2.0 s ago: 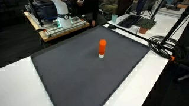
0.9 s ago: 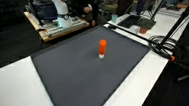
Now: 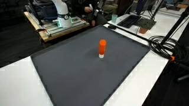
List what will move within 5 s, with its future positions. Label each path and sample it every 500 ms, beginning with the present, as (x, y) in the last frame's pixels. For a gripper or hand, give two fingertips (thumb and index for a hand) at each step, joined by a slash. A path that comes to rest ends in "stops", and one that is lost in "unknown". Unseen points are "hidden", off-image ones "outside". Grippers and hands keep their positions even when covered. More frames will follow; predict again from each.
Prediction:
human hand on the left: (90, 8)/(92, 10) (85, 7)/(87, 9) (88, 9)/(89, 12) (88, 10)/(89, 12) (86, 10)/(88, 12) (85, 12)/(87, 14) (85, 10)/(87, 12) (85, 9)/(87, 11) (84, 11)/(86, 13) stops
gripper: (95, 15)/(92, 19) (96, 16)/(92, 19) (98, 23)/(91, 24) (103, 29)/(94, 29) (104, 33)/(95, 31) (106, 39)/(96, 37) (105, 42)/(95, 40) (106, 42)/(96, 40) (106, 45)/(96, 44) (107, 49)/(97, 48) (107, 51)/(97, 50)

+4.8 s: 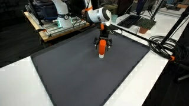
orange glue stick with white base: (102, 49) (102, 49) (102, 49) (102, 49) (102, 49) (103, 49) (104, 48) (104, 47) (104, 44) (104, 42) (103, 40)
human hand on the left: (85, 11)/(86, 13) (85, 12)/(87, 14) (85, 13)/(87, 15) (86, 14)/(88, 16) (86, 14)/(88, 16) (86, 14)/(88, 16) (86, 14)/(88, 15) (85, 10)/(87, 12) (85, 7)/(87, 10) (85, 6)/(87, 9) (85, 6)/(87, 9)
gripper: (107, 51)/(97, 50) (107, 51)/(96, 50) (107, 52)/(97, 51) (107, 55)/(97, 53) (106, 56)/(97, 55) (105, 57)/(99, 56) (105, 57)/(100, 56) (105, 57)/(100, 56) (105, 52)/(100, 51) (105, 50)/(100, 49) (105, 48)/(100, 47)

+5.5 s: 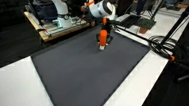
orange glue stick with white base: (103, 39) (103, 39) (103, 40) (103, 43) (104, 46) (104, 48) stops
human hand on the left: (85, 7)/(87, 9) (85, 8)/(87, 10) (85, 10)/(87, 12) (85, 12)/(87, 14) (85, 13)/(88, 15) (85, 13)/(88, 15) (85, 14)/(88, 15) (86, 8)/(88, 10) (86, 5)/(88, 7) (86, 3)/(88, 5) (86, 2)/(87, 4)
gripper: (105, 48)/(100, 47) (105, 48)/(100, 47) (104, 49)/(100, 48) (104, 52)/(100, 51) (105, 55)/(100, 54) (105, 56)/(101, 55) (106, 58)/(100, 56) (108, 57)/(97, 54) (109, 49)/(99, 47) (108, 33)/(99, 35) (108, 18)/(99, 22)

